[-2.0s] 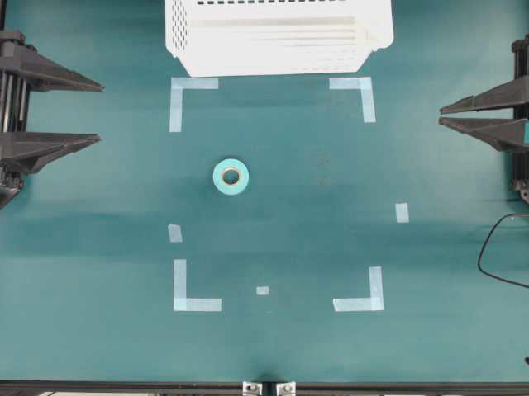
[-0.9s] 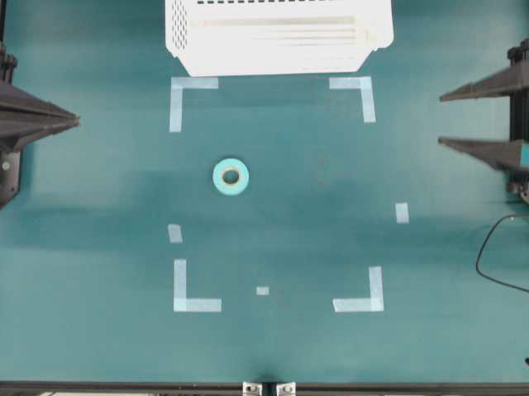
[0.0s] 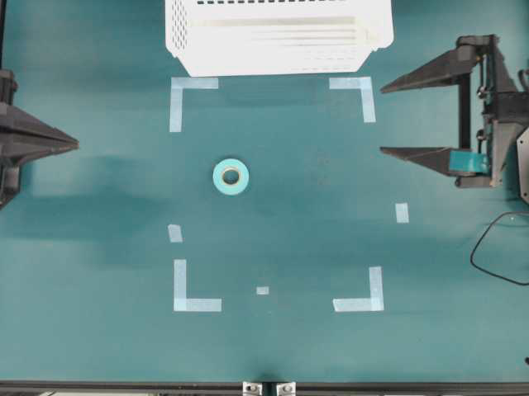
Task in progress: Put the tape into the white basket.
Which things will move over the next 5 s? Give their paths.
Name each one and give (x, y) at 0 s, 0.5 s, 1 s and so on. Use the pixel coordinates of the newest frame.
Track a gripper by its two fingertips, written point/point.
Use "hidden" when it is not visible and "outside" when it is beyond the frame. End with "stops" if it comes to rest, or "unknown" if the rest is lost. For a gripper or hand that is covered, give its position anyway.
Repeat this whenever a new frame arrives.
right gripper: (380, 91)/(379, 149) (370, 105)/(369, 157) (363, 110)/(361, 160) (355, 113)/(352, 162) (332, 119)/(328, 167) (309, 126)/(305, 171) (292, 131)/(289, 176) (276, 138)/(272, 183) (262, 144)/(258, 188) (252, 148)/(248, 190) (245, 150)/(242, 192)

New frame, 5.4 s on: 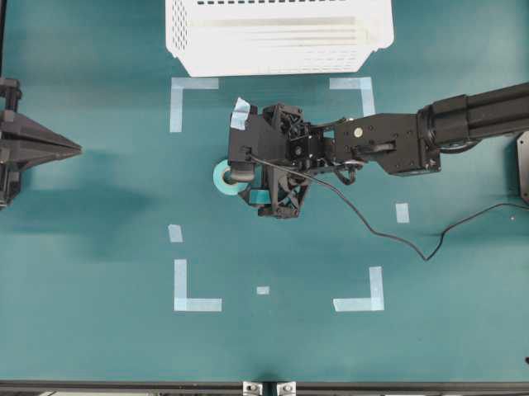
teal tape roll: (231, 177) (231, 177) (231, 177) (231, 175) (231, 174) (227, 162) (231, 150) (248, 97) (266, 44) (291, 8) (305, 3)
right gripper: (241, 152)/(237, 193) (235, 154)/(232, 195) (231, 156)/(228, 195) (230, 157)/(228, 193) (230, 158)/(228, 191) (227, 146)/(225, 182) (232, 135)/(228, 172) (249, 80)/(244, 118) (267, 26)/(259, 65) (291, 1)/(281, 26) (304, 0)/(293, 20)

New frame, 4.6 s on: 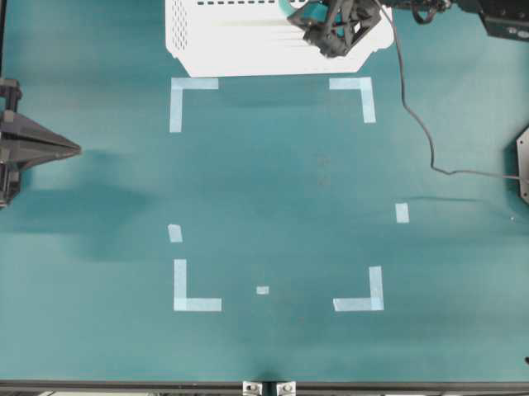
teal tape roll: (298, 2) (307, 4) (303, 41) stops
right gripper: (298, 0)/(287, 19) (306, 0)/(295, 20) (306, 1)/(294, 19) (284, 68)/(279, 114) (282, 107)/(281, 163) (319, 107)/(319, 163) (372, 94)/(373, 152) (428, 93)/(429, 151) (460, 98)/(460, 154) (458, 107)/(458, 160) (457, 117)/(457, 166)

